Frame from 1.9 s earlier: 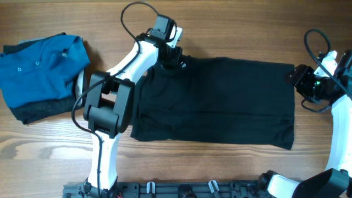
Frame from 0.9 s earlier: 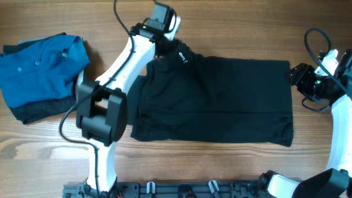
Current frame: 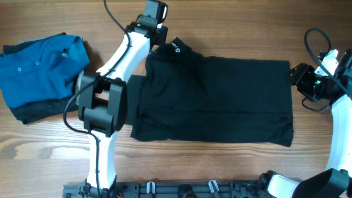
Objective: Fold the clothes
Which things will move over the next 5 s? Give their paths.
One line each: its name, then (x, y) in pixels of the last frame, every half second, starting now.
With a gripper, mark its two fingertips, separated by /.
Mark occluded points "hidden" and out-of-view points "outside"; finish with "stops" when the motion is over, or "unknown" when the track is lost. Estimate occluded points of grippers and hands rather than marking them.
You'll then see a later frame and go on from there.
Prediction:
black polo shirt: (208, 98) (208, 98) (204, 94) (203, 92) (203, 92) (202, 92) (202, 91) (203, 93) (203, 103) (204, 106) (204, 107)
robot's left gripper: (149, 30)/(161, 33) (178, 44)/(185, 49) (153, 21)/(154, 21) (143, 23)/(159, 25) (143, 35)/(159, 37) (143, 37)/(159, 40) (151, 37)/(164, 38) (155, 35)/(155, 35) (148, 81)/(148, 81) (143, 101)/(143, 101) (143, 88)/(146, 88)
robot's right gripper: (285, 73)/(297, 82) (285, 73)/(297, 83) (284, 75)/(296, 84) (286, 63)/(298, 71) (276, 53)/(284, 61) (271, 58)/(271, 58) (275, 59)/(275, 59) (279, 59)/(279, 59) (290, 75)/(291, 75) (289, 93)/(292, 95) (284, 79)/(299, 89)

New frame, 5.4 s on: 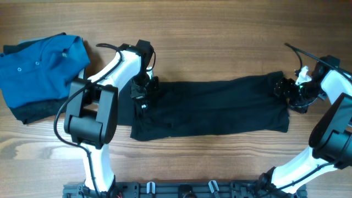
black polo shirt: (205, 108) (201, 106) (197, 103) (201, 102) (199, 100) (179, 93) (167, 88) (167, 86) (169, 87) stops
robot's left gripper: (152, 102)/(153, 102) (138, 73)/(153, 68) (132, 62)/(155, 55) (139, 99)/(160, 92) (159, 111)/(159, 111) (156, 78)/(164, 78) (154, 71)/(156, 71) (185, 76)/(185, 76) (174, 84)/(174, 84) (168, 67)/(168, 67) (172, 70)/(172, 70)
robot's right gripper: (269, 94)/(287, 106) (287, 86)/(288, 87) (219, 90)/(228, 90) (237, 83)/(250, 85) (238, 83)/(249, 85) (238, 82)/(249, 85) (237, 83)/(250, 85) (238, 83)/(250, 85) (237, 82)/(249, 85) (226, 69)/(235, 71) (221, 65)/(230, 67)

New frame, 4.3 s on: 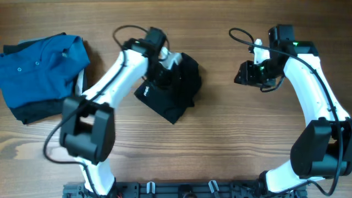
black polo shirt: (170, 89) (170, 89) (171, 89) (176, 90) (176, 89) (179, 87) (139, 61) (76, 54) (53, 61) stops
robot's left gripper: (179, 90)/(179, 90) (191, 88)/(191, 88) (181, 73)/(181, 73) (170, 83)/(171, 83) (143, 104)/(158, 94) (162, 91)/(171, 82) (147, 83)/(148, 83) (41, 60)/(46, 54) (6, 49)/(6, 49) (34, 63)/(45, 53) (55, 70)/(92, 78)
robot's right gripper: (234, 80)/(246, 82) (225, 67)/(234, 70) (220, 63)/(228, 65) (213, 62)/(216, 62) (187, 92)/(190, 92) (188, 92)/(190, 92) (208, 76)/(210, 76) (211, 83)/(212, 83) (210, 80)/(212, 80) (221, 71)/(223, 71) (250, 86)/(284, 80)

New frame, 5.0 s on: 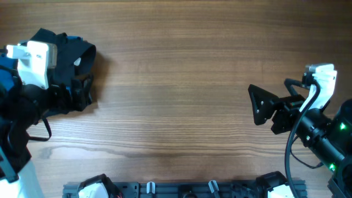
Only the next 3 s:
robot's left gripper: (54, 68)/(92, 78) (56, 69)/(92, 78) (56, 70)/(92, 78) (56, 70)/(92, 78) (56, 70)/(92, 78) (57, 71)/(95, 81) (86, 101)/(121, 109)
robot's right gripper: (250, 85)/(285, 79) (252, 97)/(287, 92) (258, 97)/(295, 91) (242, 104)/(271, 100) stops

